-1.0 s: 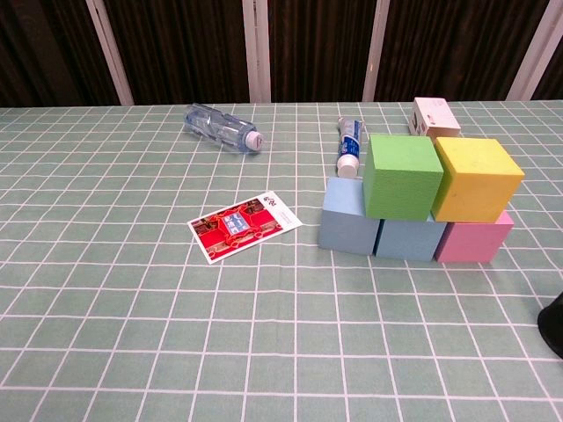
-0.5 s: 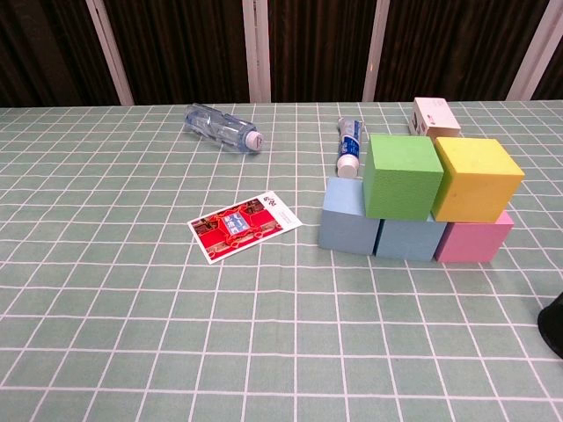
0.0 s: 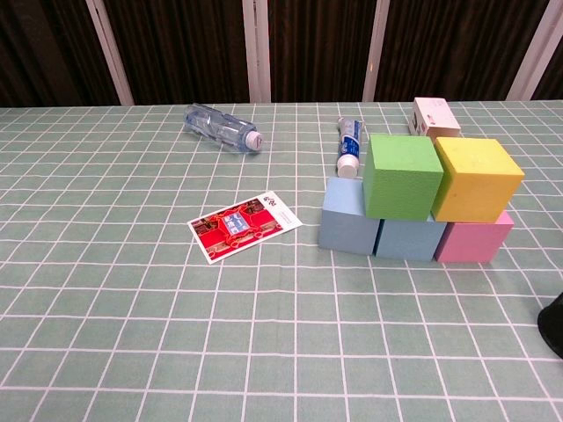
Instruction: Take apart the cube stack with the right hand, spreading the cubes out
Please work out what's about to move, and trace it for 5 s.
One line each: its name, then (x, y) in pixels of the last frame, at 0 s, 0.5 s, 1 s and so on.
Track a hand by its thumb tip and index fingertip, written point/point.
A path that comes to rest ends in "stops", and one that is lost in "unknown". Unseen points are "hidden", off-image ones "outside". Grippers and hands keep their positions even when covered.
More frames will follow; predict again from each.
yellow cube: (476, 179) (476, 179) (476, 179) (475, 178) (474, 178) (478, 153) (506, 115) (501, 116) (486, 128) stops
pink cube: (467, 225) (467, 225) (467, 225) (467, 225) (466, 226) (470, 205) (503, 166) hidden hidden (558, 144) (546, 209)
right robot hand: outside outside (519, 225)/(501, 136) (485, 233)/(477, 147) (470, 239)/(469, 164) (470, 216)/(477, 148) (499, 175)/(511, 113) outside outside outside outside

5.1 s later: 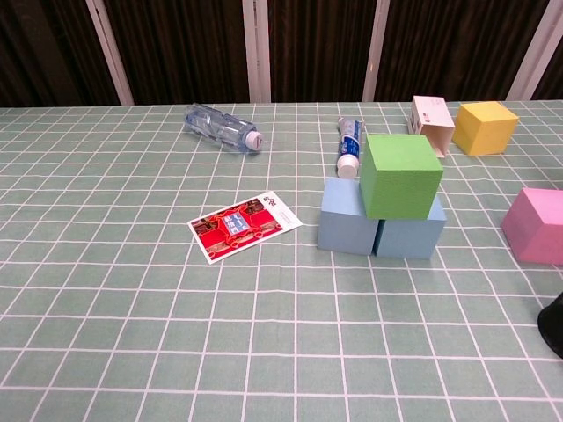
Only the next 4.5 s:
green cube: (401, 177) (401, 177) (401, 177) (401, 177) (401, 177) (396, 168) (391, 150) (393, 136) (393, 128) (393, 128)
blue cube: (408, 221) (408, 221) (408, 221) (408, 221) (408, 220) (407, 214) (401, 196) (393, 182) stops
right robot hand: outside outside (549, 224)/(512, 119) (483, 227)/(466, 132) (440, 227)/(432, 143) (414, 218)/(417, 142) (408, 172)/(431, 95) (434, 139)/(462, 62) (463, 152)/(481, 70) outside

